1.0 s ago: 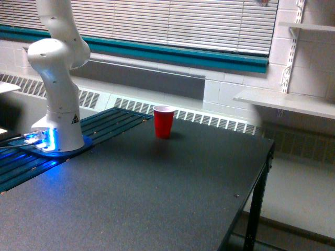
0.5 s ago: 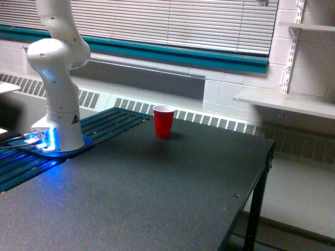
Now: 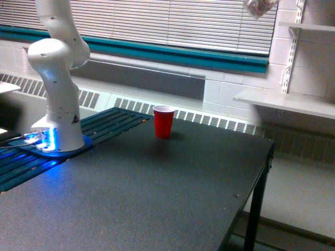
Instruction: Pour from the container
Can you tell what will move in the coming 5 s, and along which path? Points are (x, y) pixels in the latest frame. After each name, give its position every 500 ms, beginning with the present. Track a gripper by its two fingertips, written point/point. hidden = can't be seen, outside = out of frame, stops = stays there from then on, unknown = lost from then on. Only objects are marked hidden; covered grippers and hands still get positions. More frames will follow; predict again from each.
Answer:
clear plastic cup: (263, 3) (250, 15) (227, 28) (209, 44) (191, 60) (175, 70) (165, 76) (159, 81) (153, 89) (152, 91) (152, 93)
wrapped candies: (258, 7) (243, 20) (220, 34) (202, 50) (185, 65) (168, 75) (158, 81) (152, 85) (147, 93) (146, 94) (146, 96)
gripper: outside (248, 16)/(248, 17) (226, 30)/(225, 31) (205, 52)/(204, 52) (190, 64)/(189, 65) (174, 73)/(173, 73) (165, 78)/(164, 78) (159, 83)/(158, 83) (153, 90)/(152, 90) (152, 95)/(151, 95) (153, 95)/(152, 94)

